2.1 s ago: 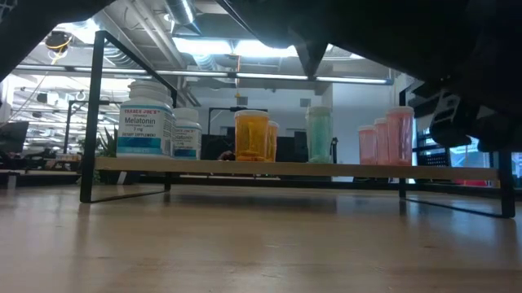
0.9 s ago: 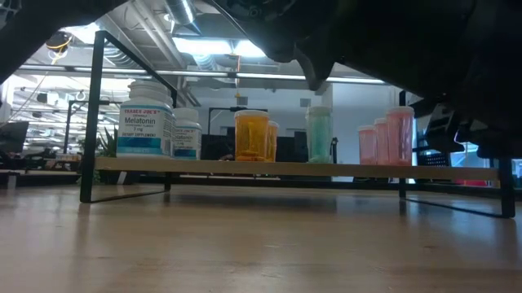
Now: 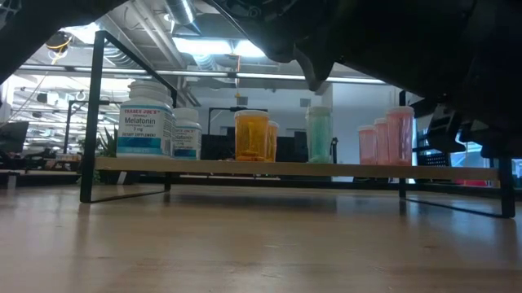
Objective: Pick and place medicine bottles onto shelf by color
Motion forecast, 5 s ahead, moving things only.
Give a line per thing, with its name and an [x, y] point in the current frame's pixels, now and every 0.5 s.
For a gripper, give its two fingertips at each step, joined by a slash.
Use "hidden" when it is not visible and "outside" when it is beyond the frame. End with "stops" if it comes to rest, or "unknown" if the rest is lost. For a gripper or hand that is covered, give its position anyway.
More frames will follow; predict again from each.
orange pill bottle: hidden hidden hidden hidden hidden hidden [414, 8] [333, 35] [263, 80] [245, 108] [239, 122]
robot's left gripper: outside outside outside outside outside outside outside [294, 18]/outside [247, 63]/[283, 60] [220, 101]/[254, 100] [222, 108]/[256, 107]

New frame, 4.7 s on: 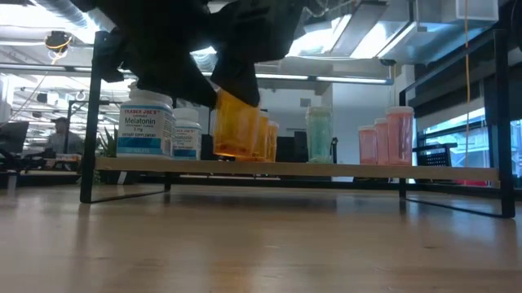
robot's left gripper: [219, 104]/[253, 103] [223, 114]/[257, 113] [222, 114]/[256, 114] [221, 115]/[255, 114] [216, 119]/[250, 119] [217, 114]/[260, 115] [222, 92]/[274, 94] [232, 42]/[285, 41] outside outside outside

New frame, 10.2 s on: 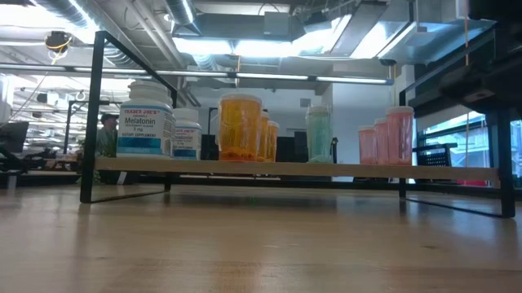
robot's left gripper: outside outside outside outside outside [332, 12]/outside [488, 82]/outside [514, 115]/outside [510, 109]/outside [514, 143]/outside [503, 154]/outside
robot's right gripper: outside outside outside outside/[518, 70] outside/[465, 24] outside outside outside outside stops

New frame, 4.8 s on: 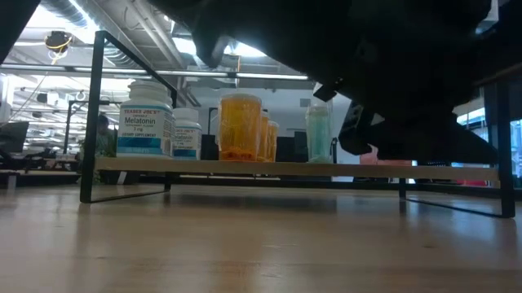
robot's left gripper: [505, 151]/outside [501, 164]/outside [501, 163]/outside [494, 158]/outside [505, 157]/outside outside outside outside outside outside outside

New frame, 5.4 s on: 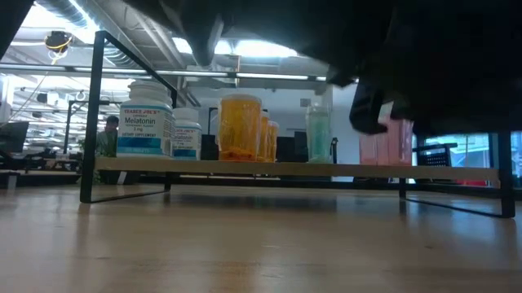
green pill bottle: hidden hidden hidden hidden hidden hidden [320, 62] [320, 106] [310, 122] [310, 122] [319, 126]
robot's left gripper: outside outside outside outside outside outside [321, 54]/[342, 48] [321, 90]/[338, 89] [304, 113]/[321, 113] [304, 108]/[321, 108] [319, 113]/[335, 114]

